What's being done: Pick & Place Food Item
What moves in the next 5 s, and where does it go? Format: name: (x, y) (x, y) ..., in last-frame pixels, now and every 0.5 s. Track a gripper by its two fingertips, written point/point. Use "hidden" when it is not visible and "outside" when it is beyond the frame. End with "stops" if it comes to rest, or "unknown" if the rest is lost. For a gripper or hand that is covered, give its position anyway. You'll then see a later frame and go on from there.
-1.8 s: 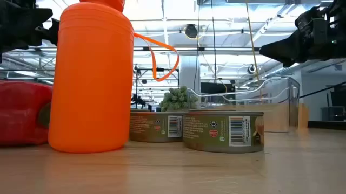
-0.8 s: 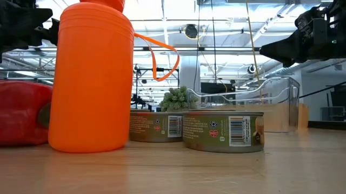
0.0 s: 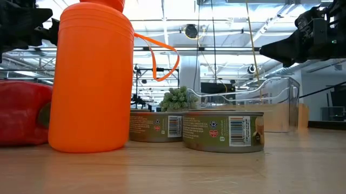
robot's left gripper: (77, 22)/(51, 11) (77, 22)/(50, 11) (77, 17)/(51, 6) (79, 25)/(53, 2) (87, 42)/(74, 17) (80, 60)/(88, 48) (50, 82)/(66, 78) (44, 95)/(62, 97) (31, 97)/(48, 102) (24, 114)/(43, 121) (39, 107)/(58, 110)
robot's right gripper: (261, 63)/(259, 65) (261, 63)/(259, 65) (261, 63)/(259, 65) (261, 63)/(259, 65) (261, 63)/(259, 64) (261, 46)/(259, 50) (260, 52)/(259, 55) (260, 50)/(259, 53) stops

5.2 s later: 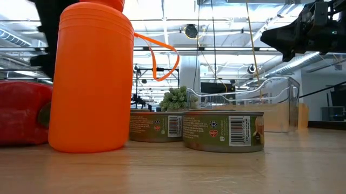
yellow oblong toy food: hidden hidden hidden hidden hidden (168, 16) (182, 14) (204, 16) (211, 19) (210, 23) (209, 27)
robot's left gripper: (70, 94)/(87, 93) (103, 106)/(123, 101) (88, 125)/(109, 126) (100, 124)/(117, 126) (121, 90)/(134, 86) (165, 34)/(170, 26) (187, 26)/(190, 15) (208, 28)/(212, 17) (215, 33)/(220, 23) (215, 35)/(219, 25) (214, 41)/(218, 32)
robot's right gripper: (260, 49)/(259, 51) (261, 46)/(259, 49) (260, 46)/(259, 49) (260, 49)/(259, 53) (260, 49)/(259, 52) (259, 48)/(259, 50) (252, 39)/(252, 49) (234, 18)/(233, 33) (222, 4)/(217, 22) (221, 4)/(216, 21) (199, 16)/(198, 29)

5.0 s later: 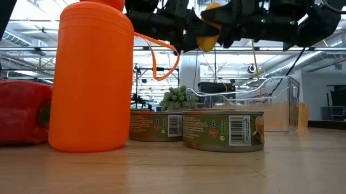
yellow oblong toy food: (209, 27) (212, 30) (226, 45) (247, 75) hidden hidden hidden hidden hidden hidden hidden
robot's left gripper: (214, 41)/(218, 32) (212, 46)/(217, 37) (185, 50)/(190, 41) (182, 55)/(189, 48) (182, 56)/(189, 48) (181, 56)/(188, 49) (165, 73)/(173, 66) (80, 89)/(97, 93) (27, 93)/(50, 103) (12, 96)/(42, 110) (60, 96)/(87, 102)
robot's right gripper: (199, 16)/(198, 29) (198, 23)/(197, 30) (214, 41)/(217, 45) (234, 80)/(241, 79) (244, 106)/(253, 103) (240, 97)/(250, 96) (233, 68)/(239, 72) (232, 64)/(238, 68) stops

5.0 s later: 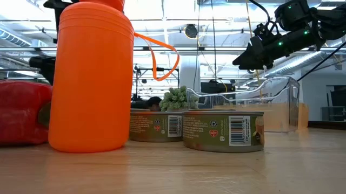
round orange fruit: hidden hidden hidden hidden hidden (164, 45) (189, 31) (193, 24) (194, 25) (196, 30) (211, 48)
robot's left gripper: (60, 96)/(87, 102) (68, 106)/(95, 109) (64, 109)/(92, 112) (65, 114)/(91, 118) (103, 83)/(124, 82) (159, 44)/(174, 38) (185, 32)/(195, 15) (187, 29)/(196, 10) (189, 29)/(197, 10) (186, 32)/(197, 12) (164, 22)/(171, 9)
robot's right gripper: (232, 63)/(238, 68) (232, 63)/(238, 68) (232, 63)/(238, 68) (232, 63)/(238, 68) (232, 63)/(238, 68) (233, 38)/(228, 49) (222, 42)/(218, 41) (204, 29)/(206, 24) (186, 27)/(191, 20) (187, 32)/(191, 28) (204, 46)/(208, 43)

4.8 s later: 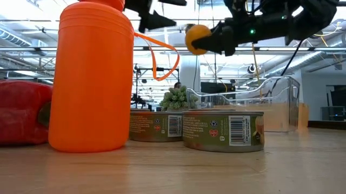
round orange fruit: (198, 39) (229, 61) (232, 77) (235, 93) hidden hidden hidden hidden hidden hidden hidden
robot's left gripper: (175, 22)/(185, 3) (159, 36)/(167, 25) (163, 51)/(174, 43) (165, 47)/(176, 39) (165, 47)/(176, 39) (165, 48)/(176, 40) (169, 41)/(180, 29) (141, 73)/(153, 56) (68, 88)/(72, 79) (52, 102)/(50, 103) (33, 121)/(24, 128)
robot's right gripper: (192, 43)/(197, 38) (222, 64)/(230, 63) (231, 88)/(238, 89) (229, 99)/(236, 99) (227, 98)/(236, 99) (224, 79)/(231, 81) (242, 40)/(231, 54) (245, 43)/(233, 56) stops

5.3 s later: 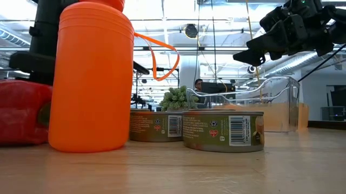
bunch of red grapes: hidden (61, 89) hidden (163, 34) (185, 45) (196, 50) (196, 50) (195, 51) (193, 51) (198, 75) (208, 80)
robot's left gripper: (35, 122)/(32, 125) (56, 108)/(56, 108) (102, 44)/(102, 44) (157, 7)/(157, 7) (192, 25)/(193, 25) (198, 24)/(198, 24) (199, 25)/(200, 24) (201, 24)/(201, 23) (201, 23)/(202, 23) (193, 18)/(200, 14) (180, 18)/(191, 12)
robot's right gripper: (244, 44)/(232, 56) (244, 44)/(232, 56) (244, 44)/(232, 56) (243, 41)/(232, 53) (233, 31)/(224, 39) (212, 21)/(213, 26) (198, 17)/(200, 21) (196, 18)/(198, 21) (196, 20)/(197, 21) (196, 26)/(196, 26) (207, 28)/(207, 28)

